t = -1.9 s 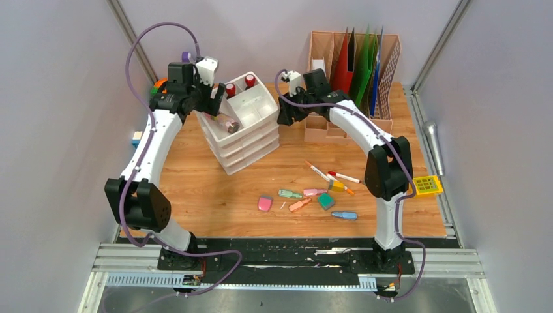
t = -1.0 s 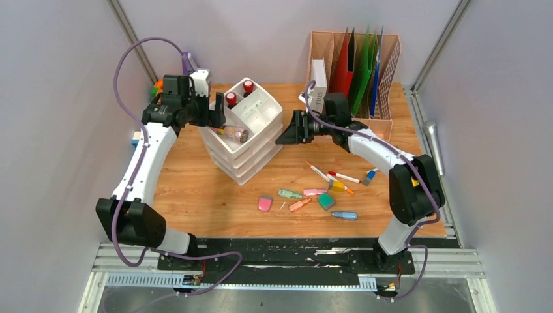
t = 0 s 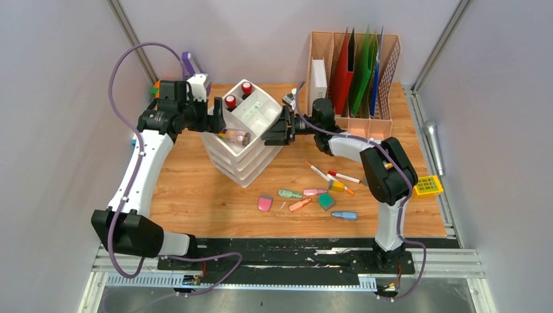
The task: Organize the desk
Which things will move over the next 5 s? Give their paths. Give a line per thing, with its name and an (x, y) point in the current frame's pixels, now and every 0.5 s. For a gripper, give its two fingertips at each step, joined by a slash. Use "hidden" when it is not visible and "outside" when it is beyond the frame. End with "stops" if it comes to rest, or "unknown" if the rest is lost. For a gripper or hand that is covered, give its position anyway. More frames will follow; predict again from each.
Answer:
robot's left gripper: (202, 122)/(226, 125) (205, 128)/(228, 133) (208, 131)/(230, 136) (208, 131)/(230, 136) (208, 132)/(230, 137) (206, 131)/(229, 136) (204, 129)/(227, 134) stops

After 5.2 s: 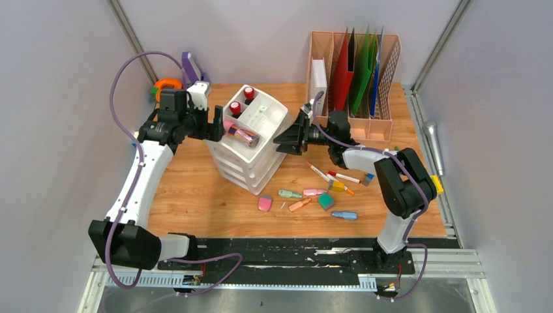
robot's left gripper: (201, 127)/(225, 132) (199, 126)/(222, 130) (205, 125)/(220, 128) (208, 120)/(220, 124) (205, 112)/(221, 119) (205, 111)/(220, 118) (205, 111)/(220, 118) (206, 112)/(220, 118) (202, 119)/(218, 124) (201, 124)/(218, 128) (205, 127)/(223, 129)
robot's right gripper: (274, 139)/(276, 147) (282, 141)/(284, 147) (287, 146)/(289, 150) (287, 132)/(292, 127) (275, 152)/(277, 135) (276, 160)/(274, 142) (275, 160)/(272, 144) (276, 170)/(278, 154) (269, 151)/(275, 140) (272, 127)/(280, 119) (273, 149)/(280, 151)

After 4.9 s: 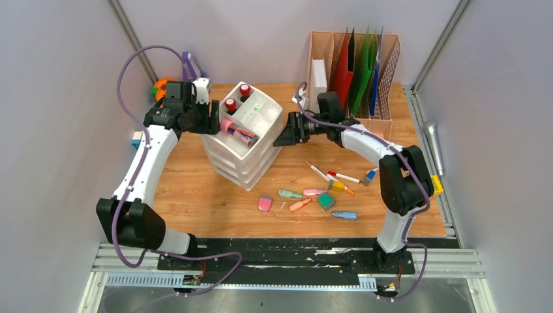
clear plastic drawer: (260, 140) (265, 140) (267, 138) (268, 135) (269, 134) (267, 135) (267, 136) (267, 137) (270, 136) (272, 136) (275, 136)
robot's right gripper: (273, 144)/(281, 142) (271, 138)/(274, 141) (268, 140)/(271, 145) (270, 133)/(272, 138) (273, 123)/(275, 130) (267, 128)/(268, 136) (267, 129)/(268, 137) (269, 129)/(269, 138) (270, 129)/(272, 138) (277, 128)/(280, 137) (278, 129)/(281, 138)

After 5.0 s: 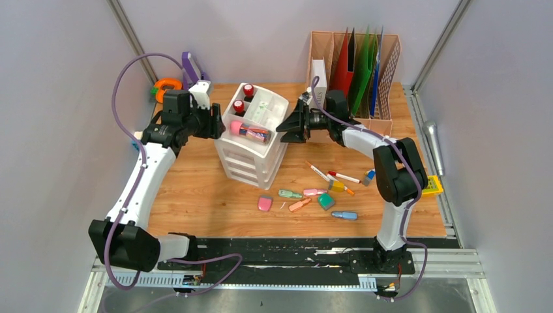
white drawer organizer: (251, 136) (253, 133) (256, 133) (249, 129) (245, 129) (240, 128) (235, 128) stops
robot's left gripper: (209, 126)/(224, 128) (222, 124)/(225, 124) (225, 123)/(227, 123) (217, 121)/(219, 121) (213, 120)/(214, 121) (207, 118)/(209, 119) (201, 118)/(210, 122) (190, 113)/(214, 122) (185, 106)/(211, 115) stops
robot's right gripper: (278, 129)/(281, 138) (279, 125)/(281, 134) (281, 126)/(282, 135) (287, 123)/(287, 134) (289, 130)/(292, 138) (302, 139)/(312, 137) (320, 172)/(330, 161) (312, 182)/(319, 170) (308, 195)/(313, 181) (313, 198)/(315, 187) (305, 183)/(307, 177)

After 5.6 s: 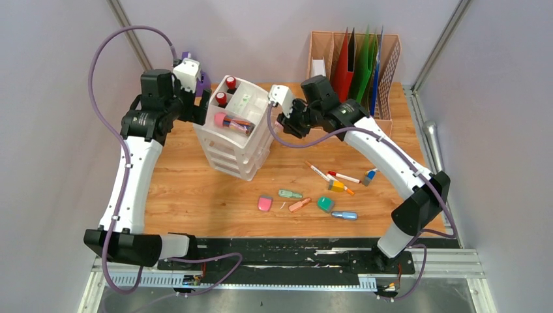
pink highlighter: (281, 128) (270, 118) (265, 117) (270, 137) (282, 174) (278, 180) stops
robot's right gripper: (285, 131)/(287, 124) (275, 124)/(277, 118) (266, 119)/(269, 113) (261, 125)/(268, 114) (274, 125)/(283, 111) (289, 171)/(297, 157) (288, 199)/(293, 183) (289, 198)/(291, 191) (292, 179)/(293, 174) (274, 131)/(275, 124) (273, 127)/(271, 120)

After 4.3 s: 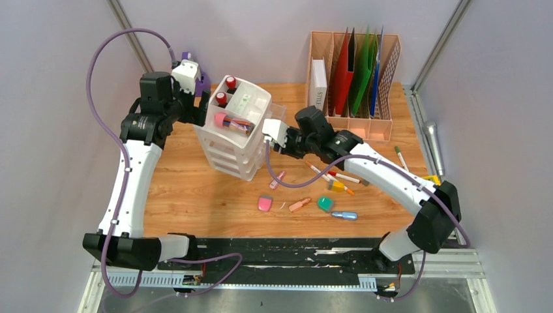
robot's right gripper: (282, 150)/(283, 143) (273, 130)/(272, 123) (271, 125)/(269, 119) (270, 126)/(267, 120) (270, 126)/(267, 120) (270, 129)/(267, 123) (270, 130)/(267, 124) (272, 135)/(268, 129) (272, 136)/(265, 125) (271, 132)/(266, 113) (297, 185)/(294, 164)

